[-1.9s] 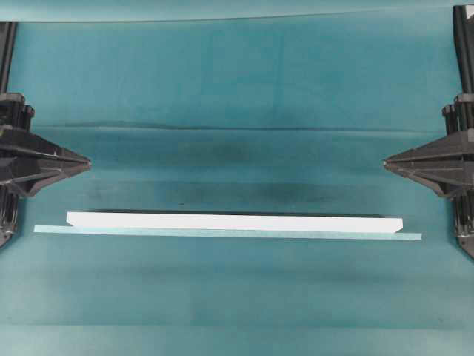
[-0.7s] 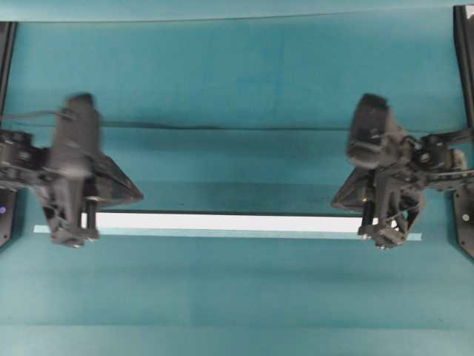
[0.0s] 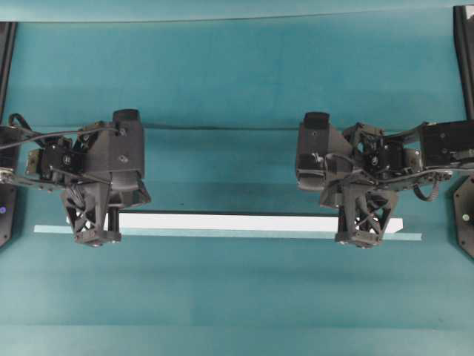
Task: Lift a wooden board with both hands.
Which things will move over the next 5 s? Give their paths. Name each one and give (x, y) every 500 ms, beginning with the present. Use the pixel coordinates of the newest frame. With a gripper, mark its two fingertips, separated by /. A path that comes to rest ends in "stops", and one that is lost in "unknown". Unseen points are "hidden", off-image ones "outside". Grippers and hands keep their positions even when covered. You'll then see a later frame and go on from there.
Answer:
long white wooden board: (235, 222) (235, 222) (235, 222) (235, 222) (235, 222) (235, 222) (235, 223) (234, 212) (231, 194) (233, 175) (233, 150)
robot's left gripper: (152, 194)/(152, 202) (153, 178)/(154, 229) (161, 192)/(161, 242) (163, 195)/(165, 241) (164, 198)/(165, 243) (165, 220)/(165, 228) (166, 220)/(166, 228) (160, 207)/(160, 216) (149, 189)/(149, 199) (151, 169)/(152, 180) (146, 141)/(147, 153)
robot's right gripper: (320, 207)/(321, 196) (316, 231)/(318, 179) (315, 241)/(315, 191) (303, 247)/(303, 199) (301, 248)/(301, 202) (302, 231)/(302, 219) (304, 231)/(304, 219) (307, 221)/(307, 209) (313, 205)/(314, 191) (320, 185)/(322, 170) (328, 160)/(329, 142)

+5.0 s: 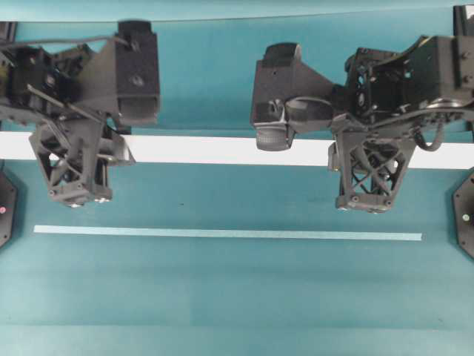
long white wooden board: (233, 151) (233, 143) (232, 152) (231, 161) (231, 173) (234, 189) (234, 200) (234, 209) (234, 218) stops
robot's left gripper: (146, 142)/(147, 154) (144, 135)/(145, 147) (143, 132)/(144, 145) (147, 147)/(147, 159) (156, 173)/(157, 183) (161, 188)/(161, 197) (165, 199)/(165, 207) (156, 207)/(156, 216) (158, 212)/(158, 221) (160, 215)/(160, 223) (162, 215)/(162, 223)
robot's right gripper: (328, 160)/(330, 143) (322, 152)/(324, 134) (318, 150)/(320, 132) (319, 162)/(321, 145) (311, 179)/(311, 164) (308, 193)/(309, 179) (303, 208)/(303, 195) (297, 226)/(297, 213) (298, 229)/(298, 216) (298, 231)/(298, 219) (299, 226)/(299, 214)

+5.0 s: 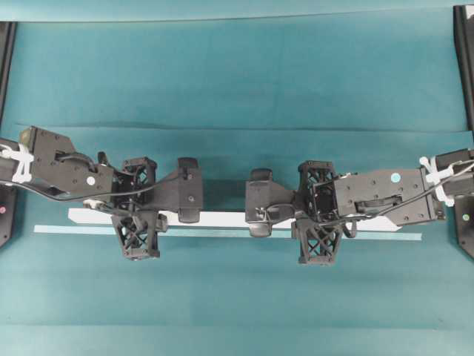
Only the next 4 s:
robot's left gripper: (162, 215)/(162, 223) (162, 215)/(162, 223) (164, 217)/(164, 225) (164, 217)/(164, 225) (163, 199)/(164, 245) (165, 191)/(167, 239) (154, 165)/(153, 221) (130, 141)/(125, 205) (106, 122)/(97, 191)
robot's right gripper: (299, 226)/(299, 214) (294, 226)/(294, 214) (292, 227)/(292, 215) (290, 227)/(290, 214) (287, 243)/(289, 197) (280, 234)/(283, 185) (284, 209)/(289, 153) (293, 191)/(296, 127) (345, 176)/(345, 104)

